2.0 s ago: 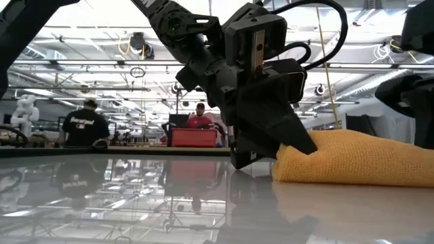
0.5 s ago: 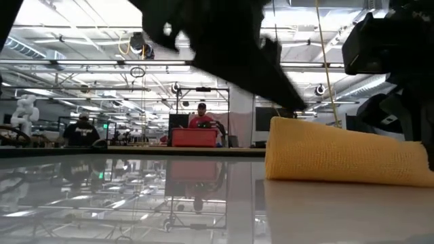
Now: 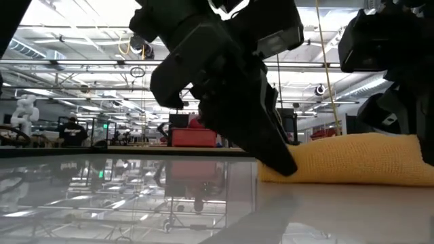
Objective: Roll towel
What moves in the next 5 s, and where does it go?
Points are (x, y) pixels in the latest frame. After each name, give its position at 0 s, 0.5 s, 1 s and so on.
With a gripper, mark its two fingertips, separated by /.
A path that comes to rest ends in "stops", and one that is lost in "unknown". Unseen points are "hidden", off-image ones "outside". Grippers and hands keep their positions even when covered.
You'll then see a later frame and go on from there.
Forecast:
yellow towel: (355, 160) (351, 155) (345, 151) (334, 151) (314, 154) (321, 156) (317, 150) (303, 154) (301, 160) (301, 156) (300, 154)
robot's left gripper: (297, 161)/(294, 166) (291, 164)/(291, 163) (280, 146)/(280, 143) (276, 140)/(276, 138) (260, 143)/(260, 141) (249, 146)/(249, 142) (243, 142)/(244, 137) (236, 153)/(236, 149) (232, 162)/(233, 158) (233, 134)/(234, 117) (246, 83)/(236, 66)
robot's right gripper: (427, 160)/(424, 161) (431, 133)/(419, 142) outside/(405, 77) outside/(399, 119) (391, 160)/(374, 157) (417, 164)/(413, 165) (402, 137)/(401, 138) (374, 143)/(373, 145) (387, 184)/(386, 186) (387, 185)/(386, 189) (385, 184)/(384, 189)

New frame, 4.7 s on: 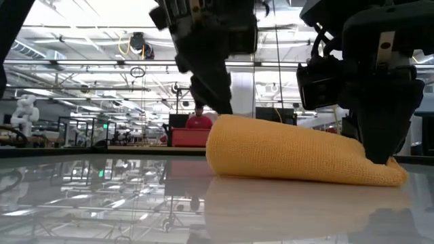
robot's left gripper: (232, 115)/(231, 98) (265, 77)/(254, 63) (264, 137)/(256, 131) (261, 159)/(255, 155) (258, 161)/(254, 155) (253, 142)/(247, 129) (229, 44)/(224, 30) outside (154, 33)/(152, 16) (149, 68)/(148, 54) (137, 87)/(136, 74)
robot's right gripper: (387, 184)/(385, 189) (384, 184)/(383, 189) (382, 180)/(381, 185) (364, 117)/(362, 124) (367, 41)/(363, 50) (383, 8)/(364, 38) outside/(370, 13) (396, 3)/(378, 27) (381, 43)/(370, 58) (369, 70)/(363, 78) (357, 80)/(354, 85)

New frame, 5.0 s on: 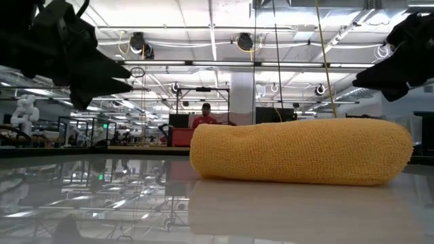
robot's left gripper: (137, 87)/(136, 74) (127, 105)/(127, 94) (127, 106)/(125, 98) stops

